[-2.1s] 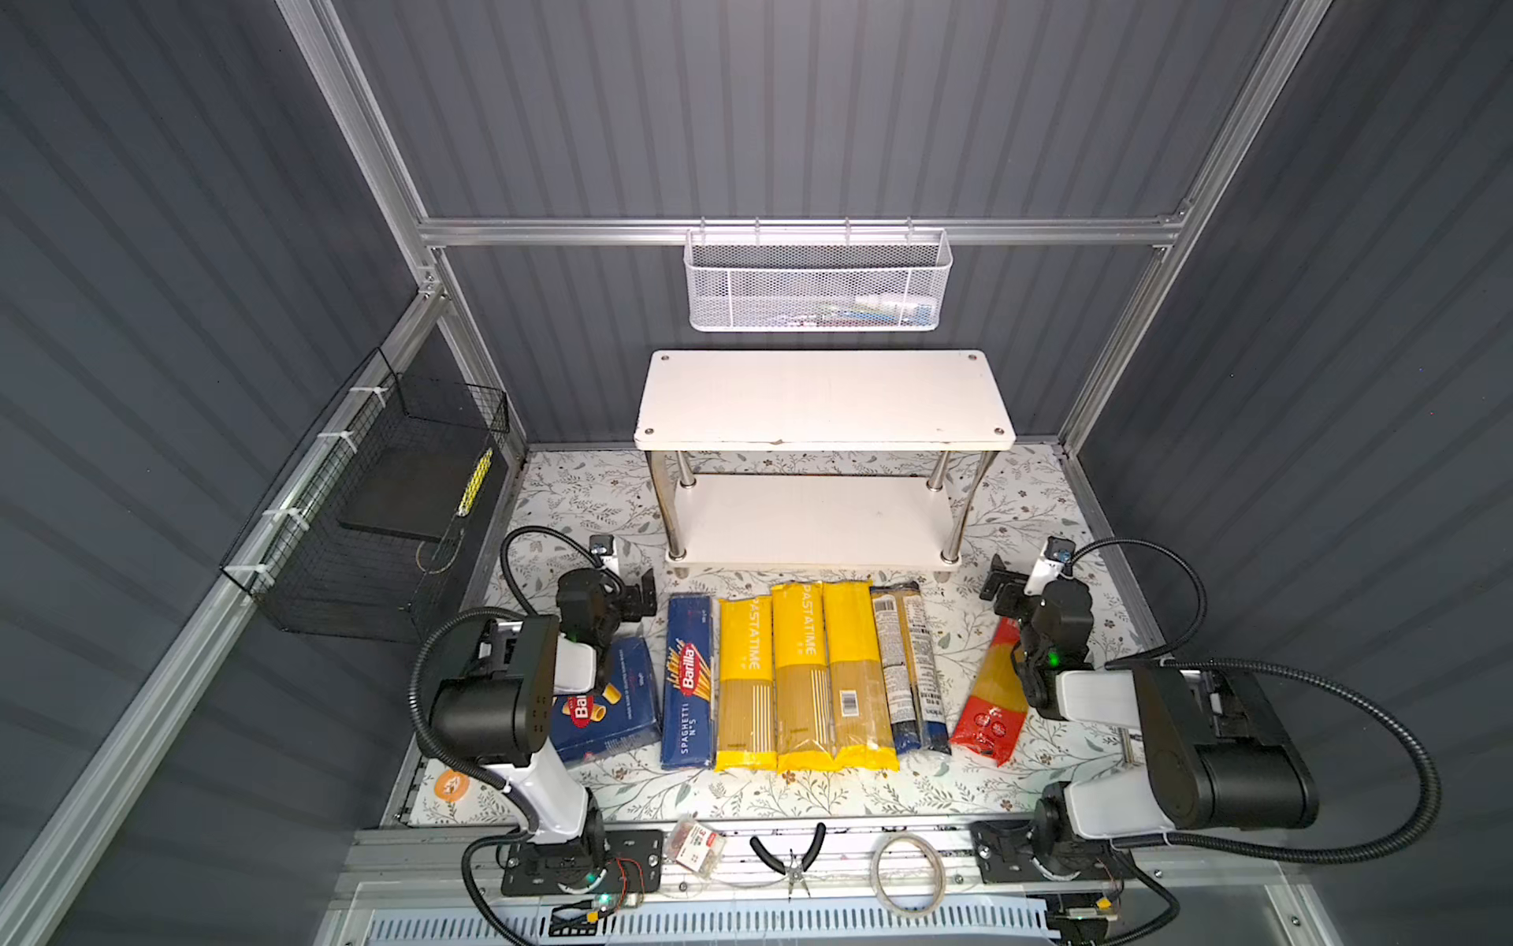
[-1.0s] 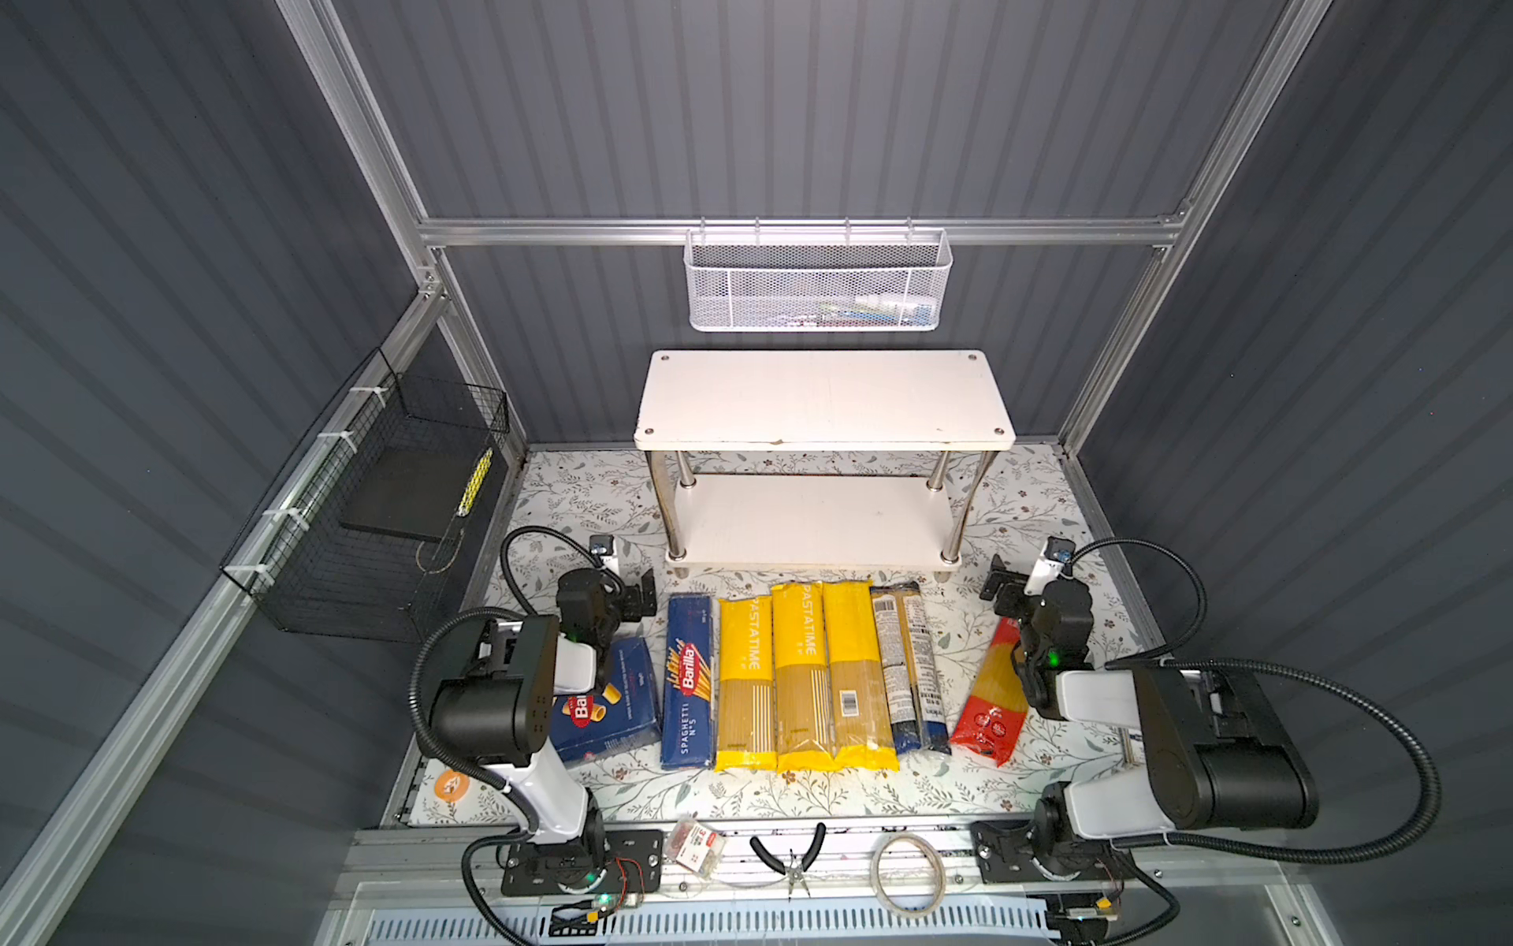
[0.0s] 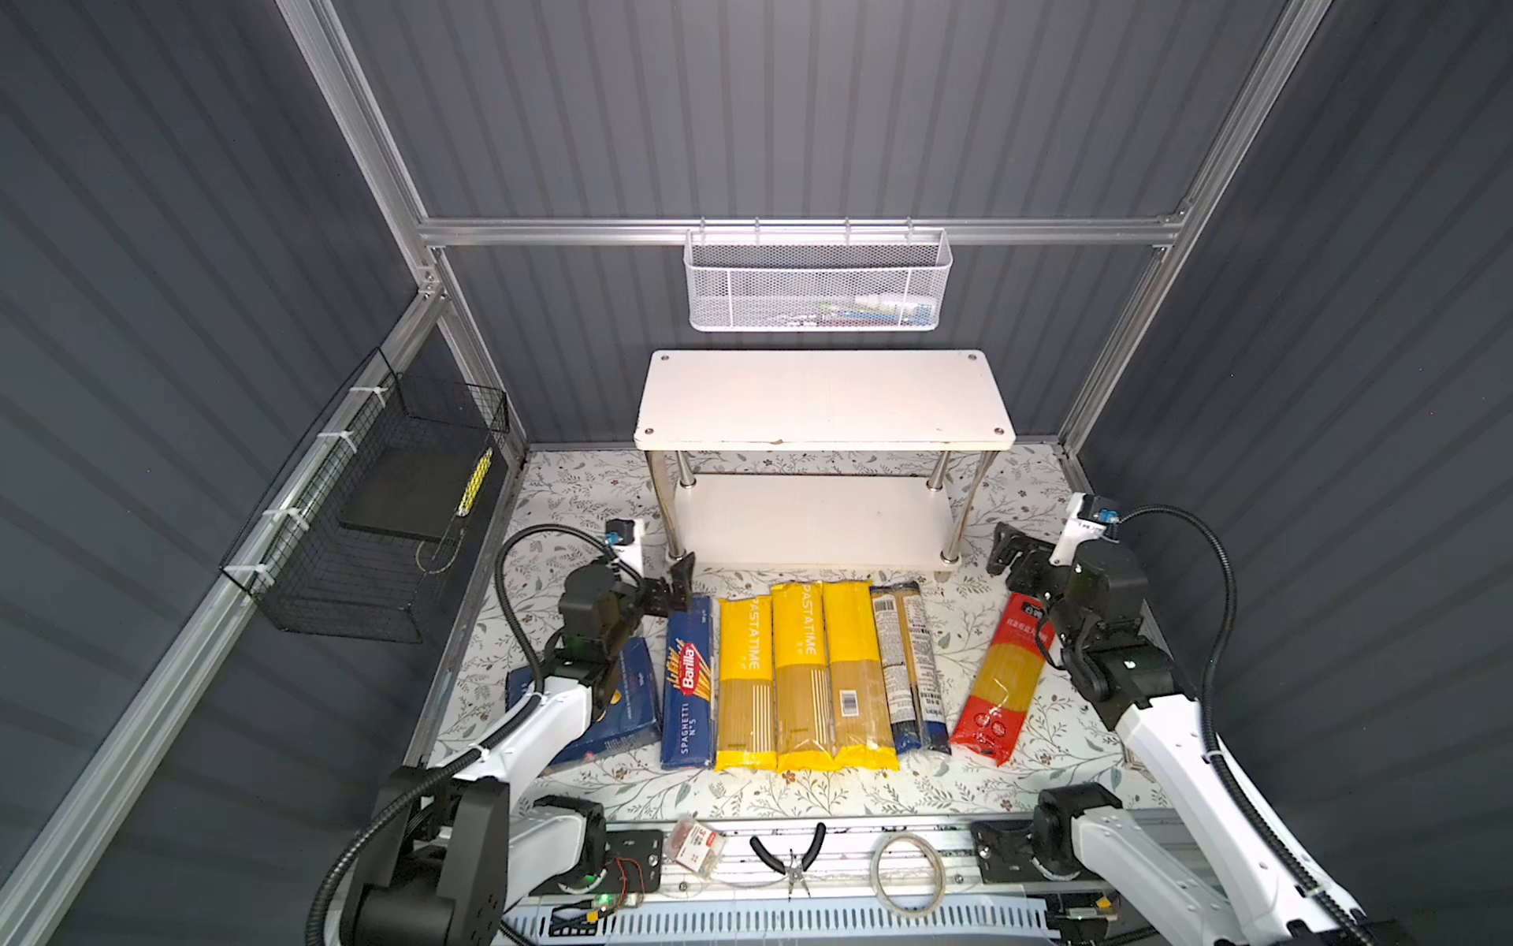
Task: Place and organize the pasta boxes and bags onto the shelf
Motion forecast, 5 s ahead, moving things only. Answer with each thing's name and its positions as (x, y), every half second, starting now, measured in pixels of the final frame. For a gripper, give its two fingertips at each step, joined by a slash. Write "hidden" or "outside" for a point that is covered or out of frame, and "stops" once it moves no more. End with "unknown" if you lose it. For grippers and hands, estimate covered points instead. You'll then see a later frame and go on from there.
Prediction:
left gripper: (690, 556)/(686, 594) (706, 588)/(699, 626) (710, 598)/(701, 634) stops
right gripper: (991, 565)/(1002, 527) (963, 637)/(980, 605) (964, 658)/(989, 634) (965, 679)/(998, 662) (960, 683)/(1031, 707) (960, 676)/(1054, 717) (960, 675)/(1054, 714) (961, 674)/(1054, 711) (969, 674)/(1050, 709) (981, 677)/(1033, 703) (987, 678)/(1019, 697)

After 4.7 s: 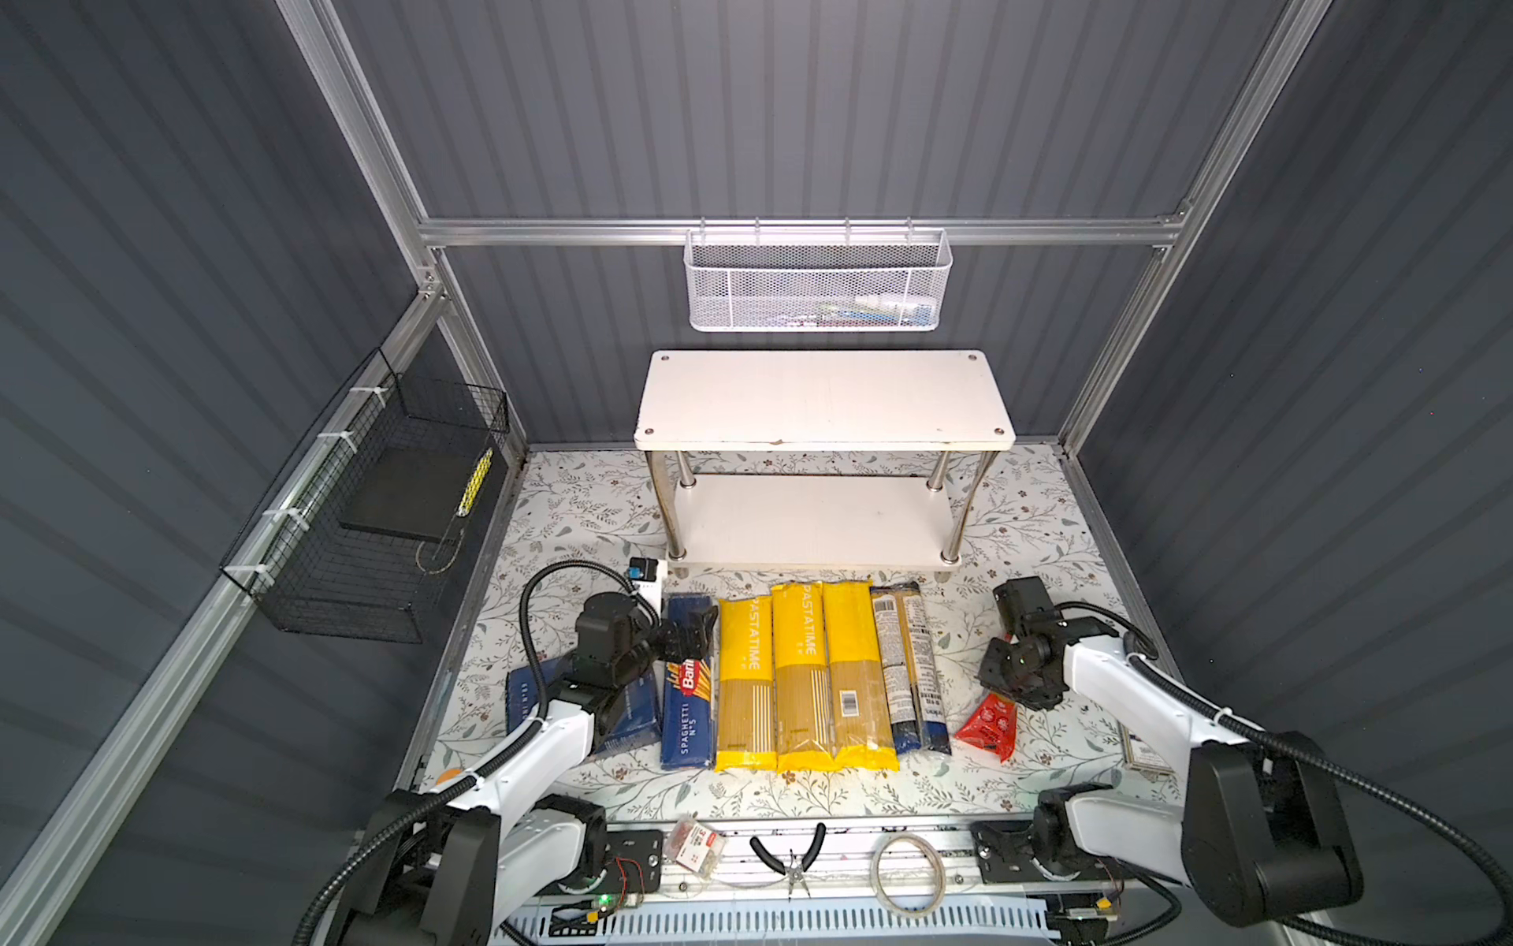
red spaghetti bag: (1005, 676) (1003, 672) (1010, 651) (1040, 589) (1057, 557) (1067, 498) (1035, 433) (995, 395) (984, 372) (977, 384) (971, 391)
right gripper: (986, 679)/(1026, 700) (988, 677)/(1013, 694) (994, 664)/(1016, 660) (1024, 613)/(1043, 600) (1039, 585)/(1058, 567) (1048, 529)/(1067, 508) (1019, 461)/(1043, 442) (981, 419)/(1005, 404) (971, 393)/(992, 376) stops

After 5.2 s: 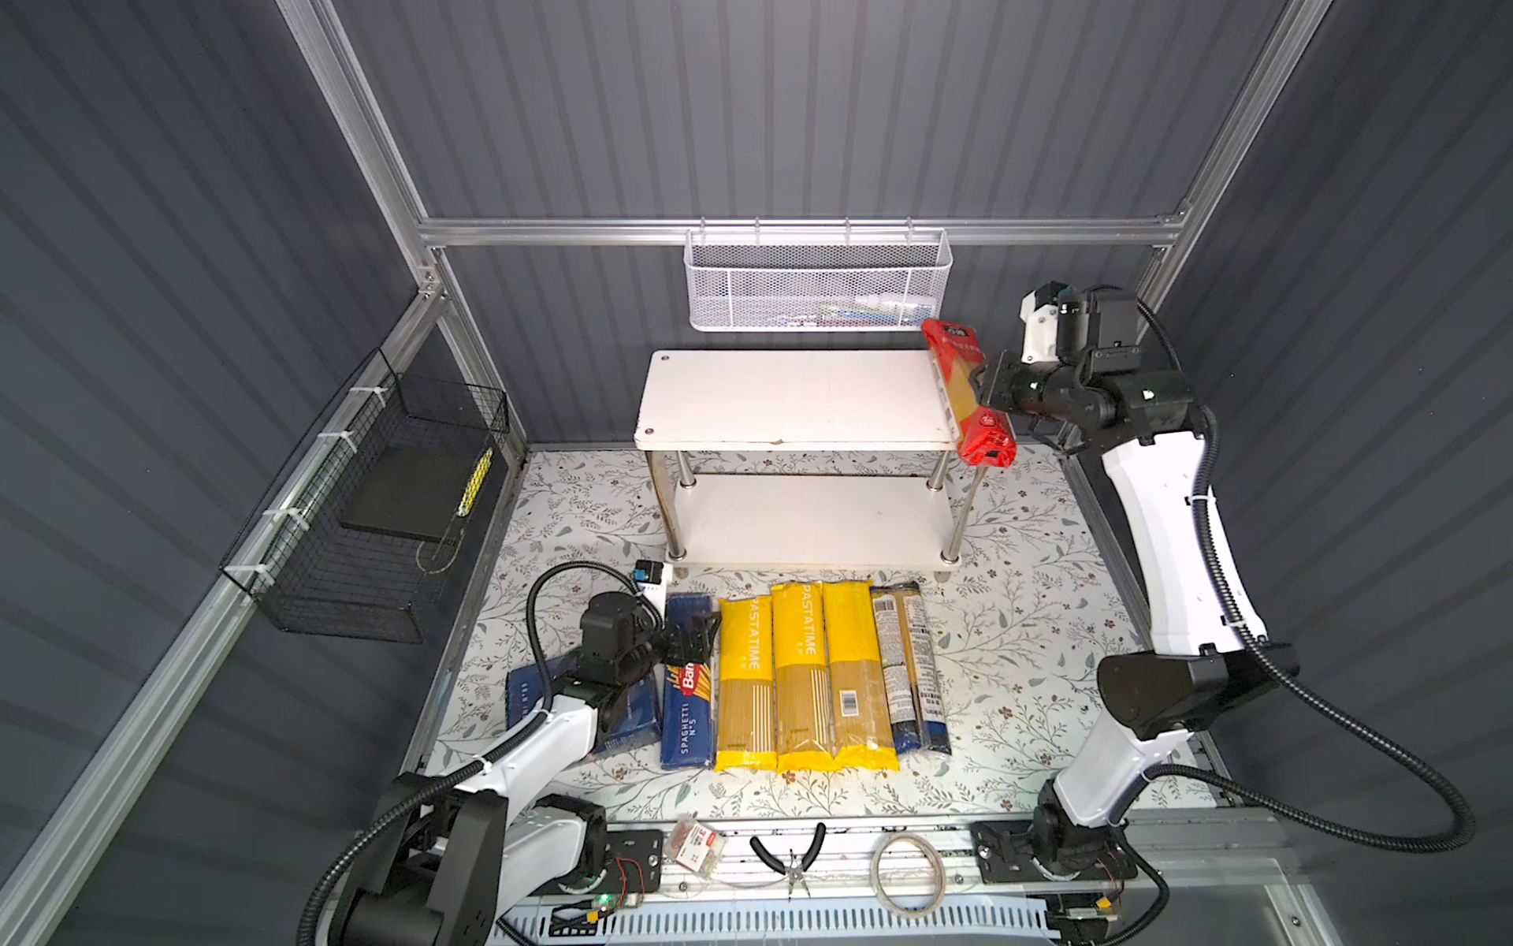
right gripper: (972, 395)/(998, 362) (1000, 400)/(1017, 345) (988, 433)/(1013, 414) (991, 563)/(970, 521) (969, 623)/(947, 577) (939, 659)/(930, 618) (913, 688)/(916, 651) (903, 691)/(911, 655) (891, 700)/(917, 666) (889, 700)/(926, 675) (891, 700)/(932, 680)

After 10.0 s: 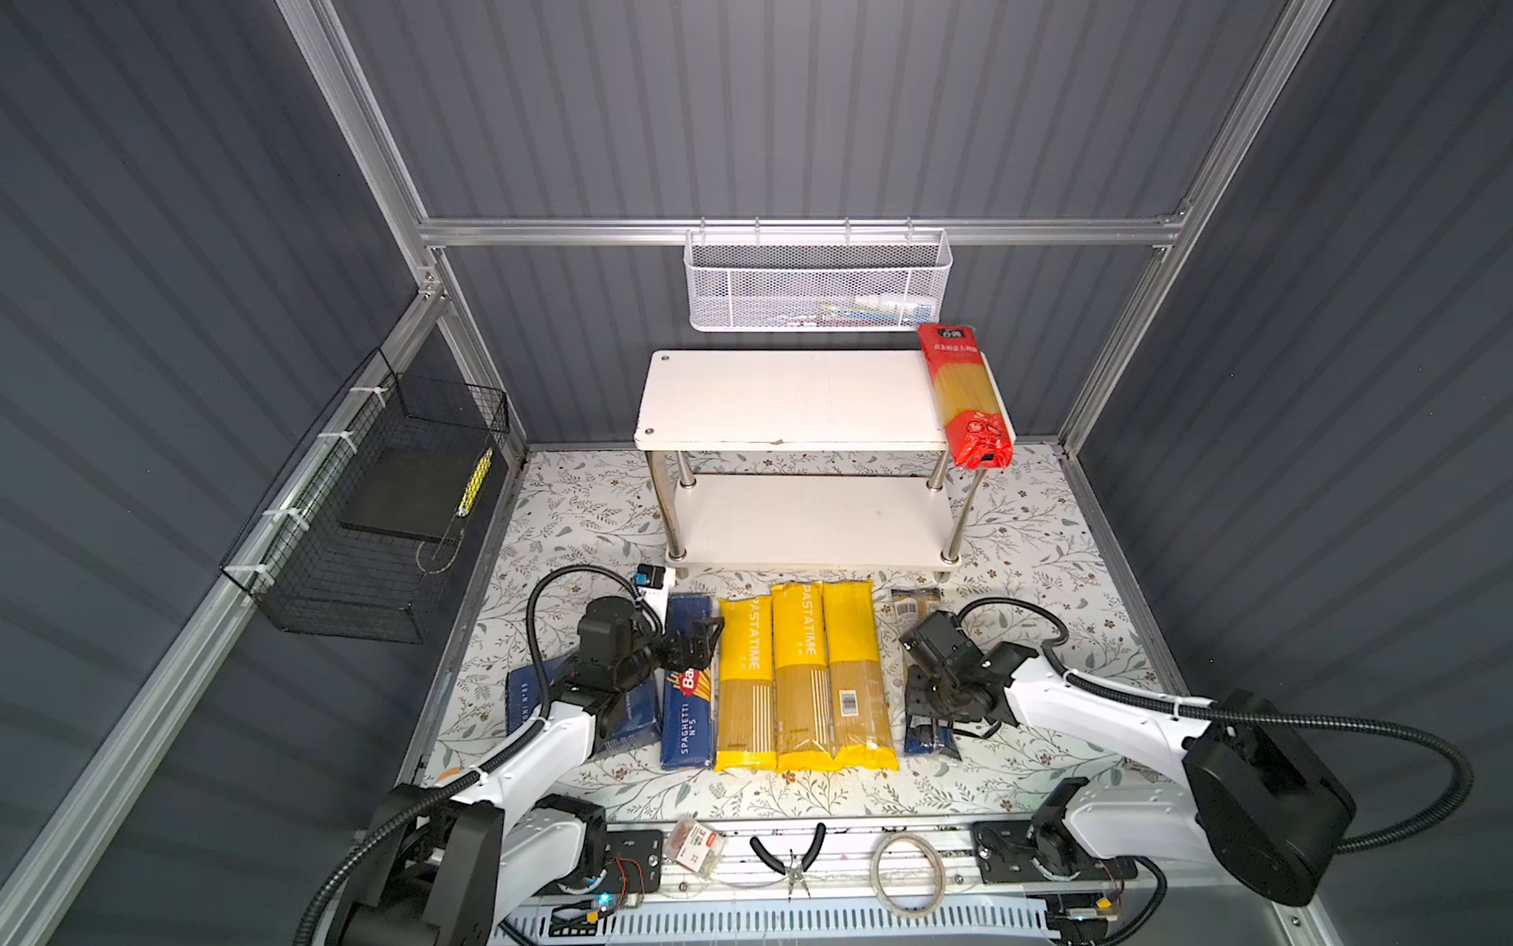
blue and clear spaghetti bag: (924, 672) (924, 672) (929, 676) (929, 676) (925, 674) (912, 668) (877, 643) (877, 593) (870, 519) (876, 461) (883, 426)
right gripper: (910, 707)/(941, 702) (910, 707)/(941, 702) (916, 709)/(943, 703) (917, 709)/(941, 697) (914, 707)/(938, 692) (903, 699)/(928, 682) (875, 680)/(905, 664) (872, 631)/(905, 622) (863, 557)/(896, 548) (865, 498)/(898, 488) (871, 462)/(903, 452)

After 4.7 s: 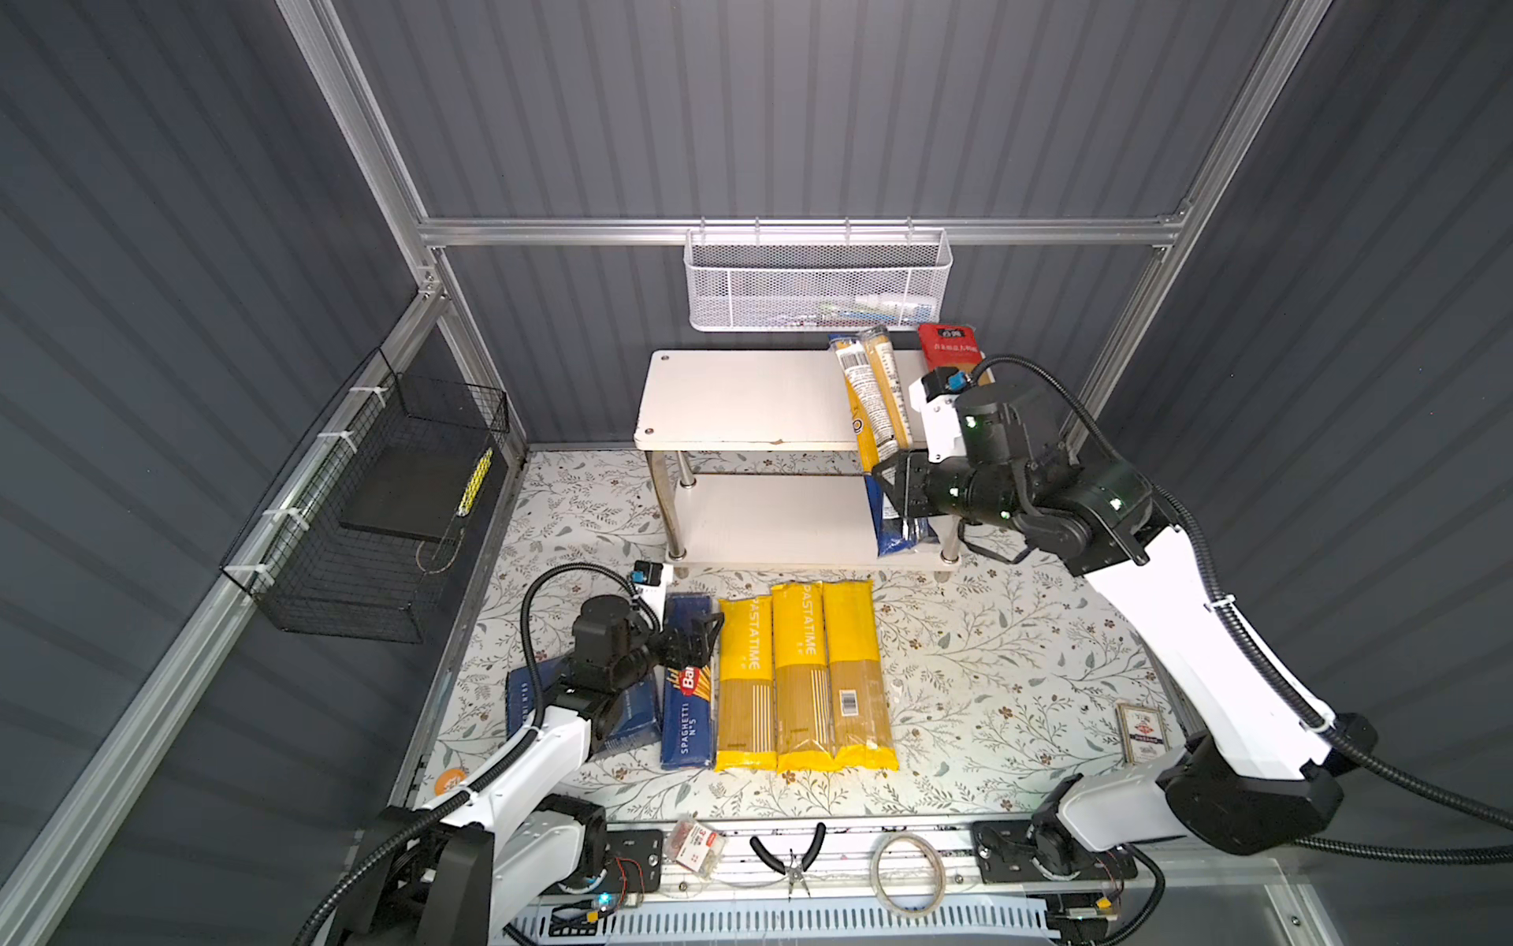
blue and clear spaghetti bag: (884, 442) (883, 412) (888, 386) (906, 372) (900, 378) (894, 385) stops
right gripper: (872, 478)/(905, 468) (869, 448)/(901, 438) (875, 421)/(905, 412) (892, 408)/(919, 400) (893, 401)/(920, 392) (897, 415)/(915, 395) (905, 436)/(909, 402) (907, 464)/(898, 418) (895, 490)/(880, 440) (883, 487)/(871, 441) (881, 493)/(870, 446)

